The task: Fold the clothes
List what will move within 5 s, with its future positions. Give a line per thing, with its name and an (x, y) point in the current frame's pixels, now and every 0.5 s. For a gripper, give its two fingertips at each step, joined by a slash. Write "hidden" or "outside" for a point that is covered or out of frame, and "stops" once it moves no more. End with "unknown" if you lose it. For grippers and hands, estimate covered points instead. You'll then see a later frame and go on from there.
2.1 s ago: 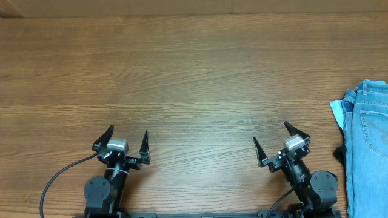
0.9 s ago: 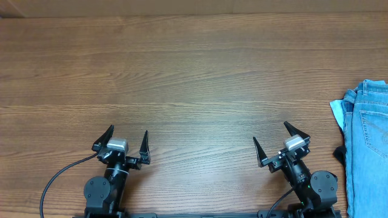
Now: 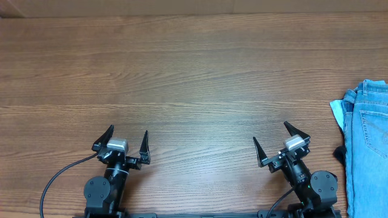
blue denim jeans: (368, 150) (368, 150) (368, 150) (368, 150) (368, 150) (368, 150) (368, 150) (367, 150) (345, 139) (324, 129) (273, 136)
robot's left gripper: (113, 126)/(145, 131) (120, 126)/(150, 132) (109, 113)/(144, 120) (113, 87)/(147, 86) (118, 89)/(151, 88) (119, 88)/(151, 87) (124, 87)/(155, 86) (126, 86)/(157, 86) (123, 89)/(153, 89) (105, 84)/(136, 81) (79, 76)/(114, 70)
robot's right gripper: (254, 138)/(283, 123) (248, 142)/(276, 121) (249, 133)/(274, 116) (243, 93)/(269, 95) (339, 63)/(363, 86) (350, 80)/(368, 103) (346, 94)/(360, 108) (353, 102)/(355, 104) (368, 89)/(368, 89) (303, 54)/(303, 54) (177, 67)/(183, 66)

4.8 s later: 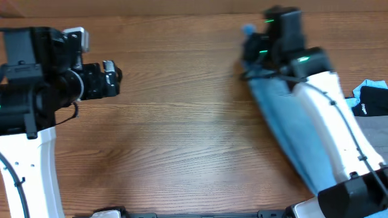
blue denim jeans: (298, 126) (244, 147) (237, 150) (236, 149) (218, 148) (169, 144) (167, 144) (166, 142) (161, 135) stops
robot's left gripper: (84, 77)/(119, 73) (79, 77)/(114, 72) (137, 93)/(137, 93) (158, 116)/(158, 116) (115, 122)/(115, 122) (64, 134)/(64, 134) (53, 87)/(54, 86) (52, 86)/(83, 73) (50, 104)/(82, 88) (50, 141)/(70, 123) (49, 159)/(56, 143)
robot's right gripper: (238, 45)/(239, 45) (164, 85)/(177, 81) (250, 43)/(267, 46) (262, 65)/(284, 68) (262, 74)/(286, 78) (253, 83)/(278, 88) (248, 136)/(260, 138) (245, 149)/(247, 150) (244, 131)/(246, 131) (257, 108)/(266, 110) (264, 117)/(276, 119)

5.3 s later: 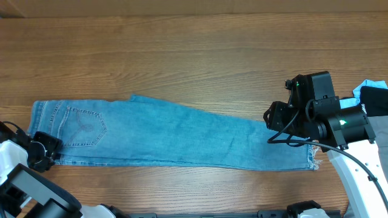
robot's left gripper: (54, 157)/(61, 143) (61, 147)/(61, 146) (61, 138)/(61, 138) (61, 136)/(62, 136) (62, 137)/(63, 136) (63, 138)/(64, 137) (63, 138)/(64, 137) (63, 138)/(64, 137) (63, 138)/(64, 137) (63, 138)/(64, 136) (55, 124)/(55, 124)
robot's right gripper: (264, 117)/(276, 120) (267, 118)/(278, 122) (312, 116)/(320, 125) (329, 146)/(333, 157) (312, 153)/(316, 166) (302, 154)/(306, 166) (297, 154)/(300, 166) (299, 157)/(303, 170) (306, 158)/(309, 169) (306, 165)/(306, 165) (320, 136)/(320, 136)

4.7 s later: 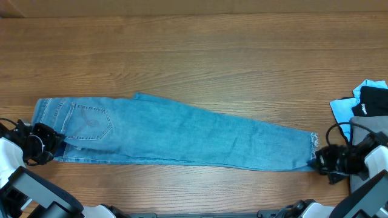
blue denim jeans: (164, 134) (170, 133) (166, 117) (166, 116) (166, 115) (166, 107) (162, 103) stops
robot's left gripper: (64, 137)/(64, 137) (44, 105)/(44, 105) (47, 68)/(47, 68) (53, 62)/(54, 62) (53, 84)/(54, 84) (55, 58)/(74, 45) (53, 77)/(75, 62) (23, 82)/(57, 65) (21, 122)/(49, 96) (42, 147)/(63, 122) (41, 145)/(62, 120)
robot's right gripper: (307, 164)/(307, 164) (329, 118)/(329, 118) (334, 68)/(334, 68) (318, 67)/(318, 67) (311, 89)/(311, 89) (323, 32)/(316, 52) (308, 65)/(304, 89) (311, 67)/(316, 89) (308, 116)/(321, 141) (291, 155)/(299, 168) (288, 166)/(290, 170)

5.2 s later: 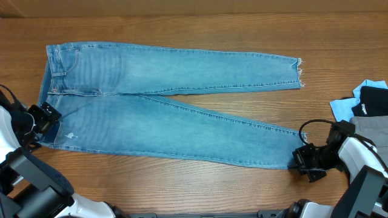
blue denim jeans: (162, 103) (163, 103) (164, 102) (165, 103) (165, 102) (166, 101) (169, 104) (174, 112) (182, 121) (177, 113) (178, 111)
robot's left gripper: (41, 145)/(62, 120) (41, 148)/(62, 122) (40, 147)/(61, 122) (40, 147)/(61, 121) (44, 161)/(55, 137) (55, 150)/(59, 141) (67, 146)/(67, 146) (37, 138)/(37, 138) (22, 161)/(22, 161) (19, 155)/(19, 155) (31, 138)/(31, 138)
robot's right gripper: (289, 168)/(289, 168) (296, 154)/(303, 166) (302, 155)/(306, 163) (300, 157)/(300, 157) (308, 145)/(308, 145) (307, 145)/(308, 145) (309, 145)/(309, 145) (330, 128)/(330, 128) (345, 122)/(345, 122) (344, 105)/(344, 105) (315, 95)/(315, 95)

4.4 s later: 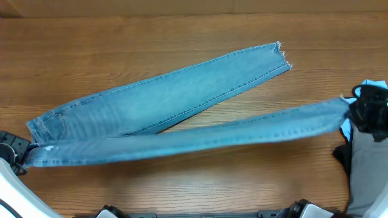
blue denim jeans: (177, 114) (178, 112) (179, 109) (173, 110) (160, 111) (157, 111) (156, 111) (155, 111) (158, 114) (165, 119) (170, 123)
robot's left gripper: (19, 158)/(19, 158) (30, 139)/(30, 139) (13, 136)/(13, 136) (15, 144)/(15, 144) (40, 131)/(40, 131) (42, 129)/(42, 128) (34, 135)/(46, 122) (40, 134)/(52, 121) (24, 123)/(44, 102) (29, 125)/(47, 105) (48, 115)/(59, 106)
robot's right gripper: (348, 114)/(348, 114) (314, 94)/(314, 94) (359, 87)/(359, 87) (361, 76)/(361, 76) (304, 57)/(304, 58) (293, 56)/(293, 56) (292, 33)/(297, 49) (294, 54)/(304, 63) (283, 60)/(293, 67) (290, 76)/(290, 76) (319, 106)/(324, 110)

